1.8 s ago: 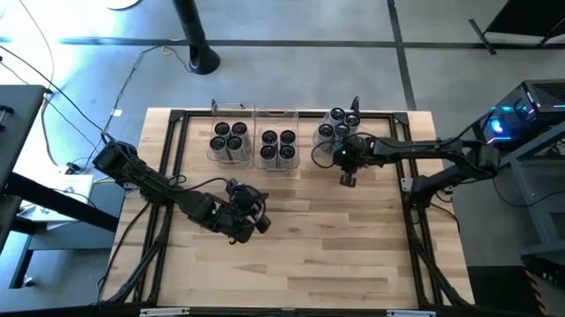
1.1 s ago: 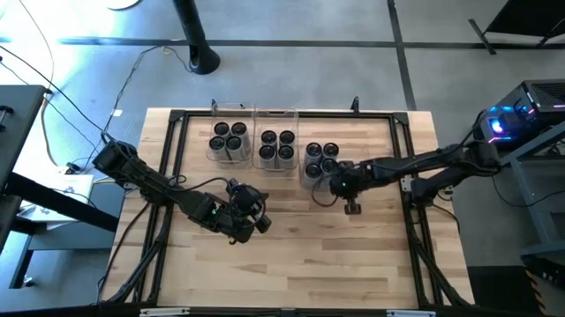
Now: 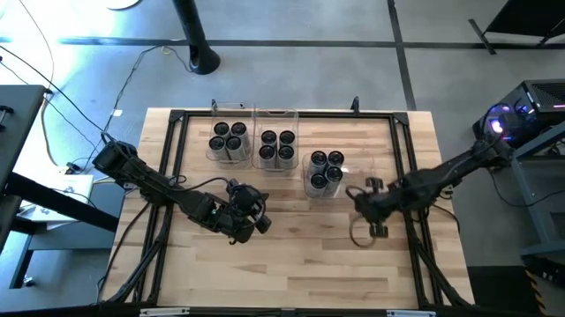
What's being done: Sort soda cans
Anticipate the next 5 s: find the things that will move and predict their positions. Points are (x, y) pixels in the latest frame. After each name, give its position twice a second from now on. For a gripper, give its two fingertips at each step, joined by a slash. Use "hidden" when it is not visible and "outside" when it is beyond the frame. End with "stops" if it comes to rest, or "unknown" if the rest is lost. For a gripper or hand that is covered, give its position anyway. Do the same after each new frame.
clear plastic bin with four cans: (338, 175) (338, 174) (336, 168) (334, 161) (333, 156) (329, 147) (326, 144) (323, 141) stops
robot's right gripper: (361, 214)/(360, 207) (365, 196)/(365, 196) (363, 163)/(363, 163) (359, 149)/(359, 149) (370, 168)/(370, 168) (365, 144)/(365, 144) (361, 131)/(361, 131) (351, 122)/(351, 122) (345, 117)/(345, 117) (339, 118)/(339, 118) (339, 107)/(339, 107)

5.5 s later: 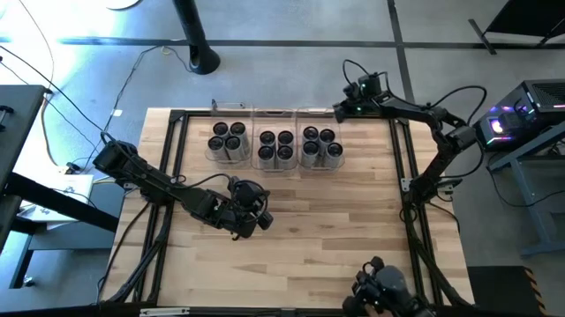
robot's left gripper: (270, 192)/(270, 192) (267, 192)/(267, 192) (246, 202)/(246, 202) (263, 181)/(263, 181) (262, 166)/(262, 166) (270, 179)/(270, 179) (243, 186)/(243, 186) (225, 172)/(225, 172) (239, 186)/(239, 186) (245, 182)/(245, 182) (233, 175)/(233, 175)
robot's right gripper: (333, 108)/(333, 108) (349, 97)/(349, 97) (337, 168)/(337, 168) (330, 194)/(330, 194) (332, 184)/(332, 184) (328, 171)/(328, 171) (323, 168)/(323, 168) (323, 184)/(323, 184) (345, 183)/(345, 183) (352, 192)/(352, 192) (355, 181)/(355, 181)

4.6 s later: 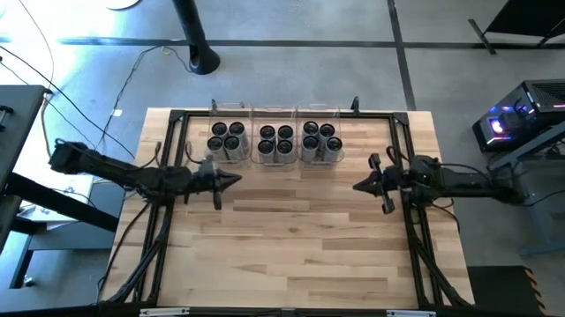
robot's left gripper: (242, 178)/(242, 178) (233, 175)/(233, 175) (228, 176)/(228, 176) (226, 175)/(226, 175) stops

